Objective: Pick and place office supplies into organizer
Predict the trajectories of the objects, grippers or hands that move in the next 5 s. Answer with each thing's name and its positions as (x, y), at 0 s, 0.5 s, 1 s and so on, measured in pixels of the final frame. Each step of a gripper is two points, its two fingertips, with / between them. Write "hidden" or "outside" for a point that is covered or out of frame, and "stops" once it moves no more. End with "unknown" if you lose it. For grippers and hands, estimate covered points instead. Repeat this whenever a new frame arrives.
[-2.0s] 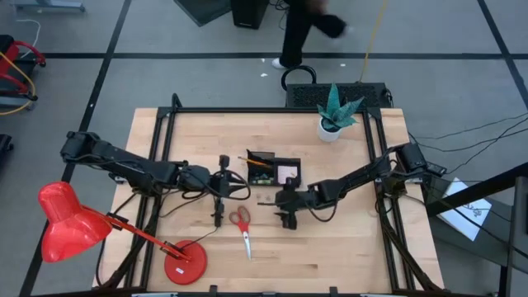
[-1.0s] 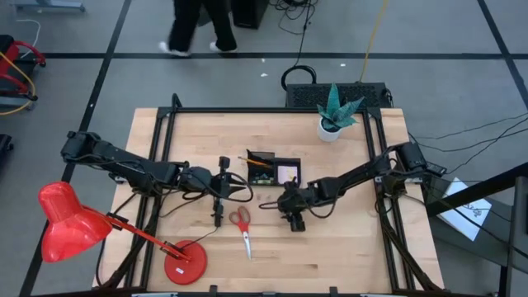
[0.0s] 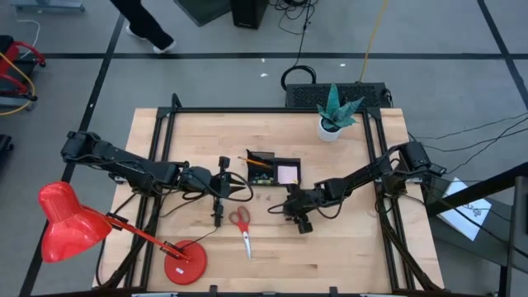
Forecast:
robot's right gripper: (288, 219)/(286, 210) (287, 219)/(285, 211) (286, 216)/(284, 210) (284, 214)/(283, 211) (269, 201)/(268, 198) (266, 183)/(266, 179) (263, 181)/(264, 175) (263, 183)/(264, 173) (284, 197)/(284, 187) (292, 203)/(292, 194) (294, 203)/(295, 194)

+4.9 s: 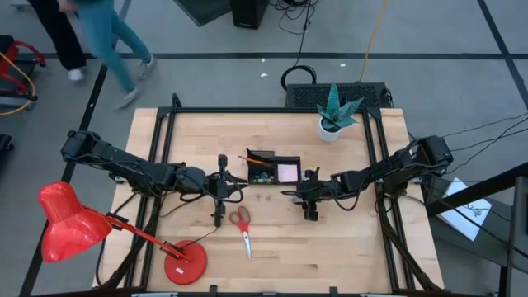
robot's right gripper: (294, 203)/(294, 194) (291, 204)/(291, 196) (294, 204)/(295, 195) (293, 201)/(293, 199) (279, 202)/(279, 198) (275, 196)/(275, 196) (282, 210)/(282, 201) (286, 206)/(285, 198) (292, 208)/(292, 200) (296, 209)/(296, 202) (292, 208)/(292, 205)

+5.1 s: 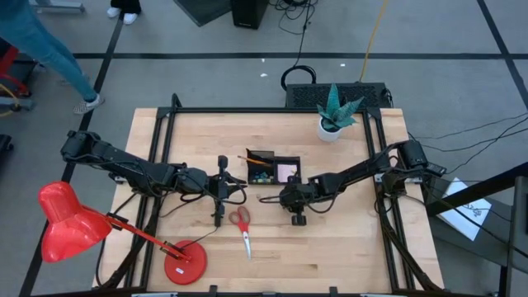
robot's right gripper: (291, 208)/(291, 205) (279, 203)/(279, 200) (268, 187)/(268, 184) (260, 181)/(261, 178) (262, 178)/(262, 175) (261, 180)/(262, 172) (266, 206)/(264, 198) (268, 205)/(265, 198) (268, 203)/(264, 197) (270, 203)/(266, 196) (272, 203)/(269, 196)

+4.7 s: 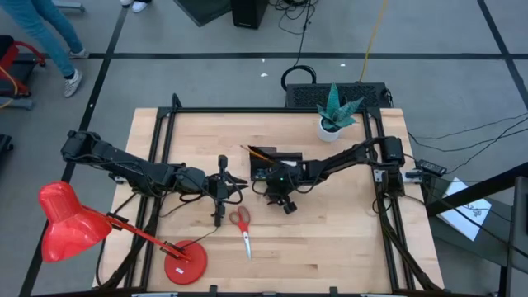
robot's right gripper: (272, 203)/(268, 197) (277, 205)/(273, 198) (283, 215)/(281, 211) (281, 217)/(278, 209) (281, 215)/(279, 205) (290, 206)/(287, 199) (288, 207)/(284, 201) (286, 207)/(280, 200) (285, 207)/(281, 200) (293, 207)/(291, 205) (279, 204)/(278, 201)

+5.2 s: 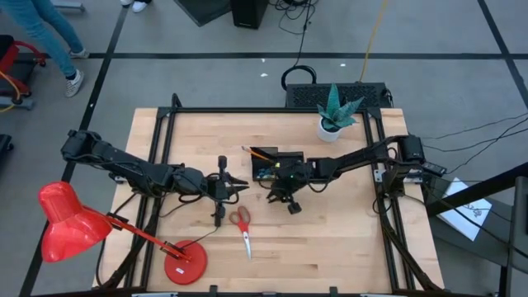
robot's left gripper: (249, 184)/(249, 187) (247, 195)/(247, 198) (245, 194)/(245, 197) (245, 194)/(245, 197) (245, 195)/(245, 197) (246, 190)/(246, 193) (261, 196)/(262, 199) (251, 191)/(259, 199) (255, 195)/(264, 202) stops
robot's right gripper: (269, 202)/(267, 199) (261, 178)/(261, 175) (265, 174)/(265, 171) (266, 177)/(266, 173) (262, 177)/(262, 167) (274, 193)/(274, 191) (289, 196)/(289, 194) (292, 199)/(292, 198) (293, 201)/(293, 200) stops

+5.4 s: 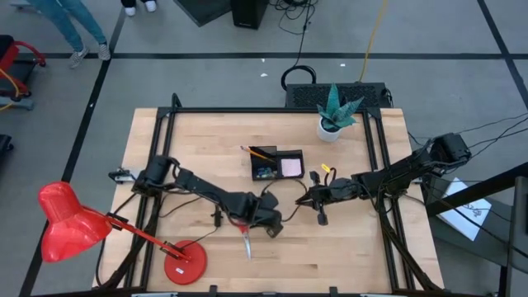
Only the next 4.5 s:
robot's left gripper: (267, 210)/(275, 219) (273, 223)/(273, 236) (275, 213)/(271, 226) (273, 209)/(269, 221) (272, 210)/(268, 221) (272, 209)/(268, 220) (273, 211)/(271, 218) (274, 208)/(273, 211) (273, 193)/(273, 194) (269, 195)/(267, 198)
robot's right gripper: (295, 203)/(295, 202) (295, 205)/(295, 204) (295, 207)/(295, 206) (296, 207)/(295, 206) (296, 207)/(295, 206) (305, 211)/(304, 210) (311, 209)/(311, 208) stops

